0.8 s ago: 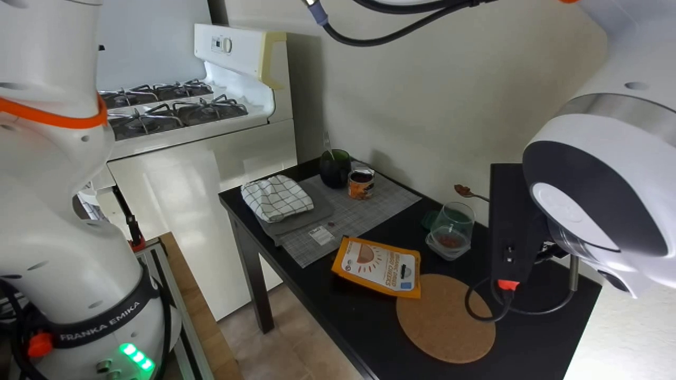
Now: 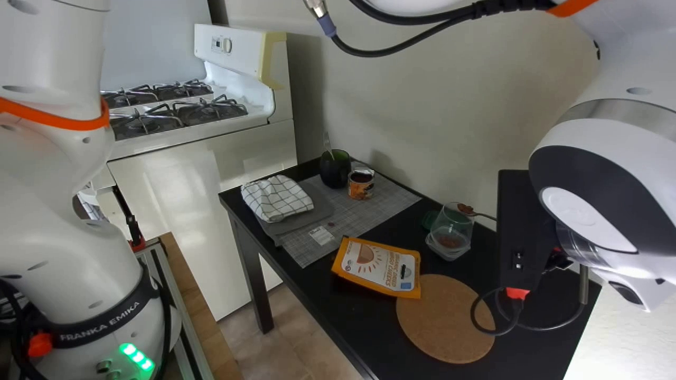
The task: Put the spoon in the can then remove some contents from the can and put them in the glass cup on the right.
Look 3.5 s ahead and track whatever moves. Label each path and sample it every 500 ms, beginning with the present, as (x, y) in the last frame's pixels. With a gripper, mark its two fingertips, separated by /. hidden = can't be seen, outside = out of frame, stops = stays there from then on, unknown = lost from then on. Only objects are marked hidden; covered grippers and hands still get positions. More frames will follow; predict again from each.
metal spoon: (488, 217) (484, 217) (481, 216) (477, 215) (472, 216) (466, 216) (462, 217) (462, 222)
gripper: (502, 227)/(502, 223) (500, 219)/(500, 215) (493, 214)/(493, 210) (497, 219)/(496, 215) (495, 198)/(493, 195) (480, 202)/(478, 199) (479, 208)/(475, 203) (483, 214)/(468, 191)

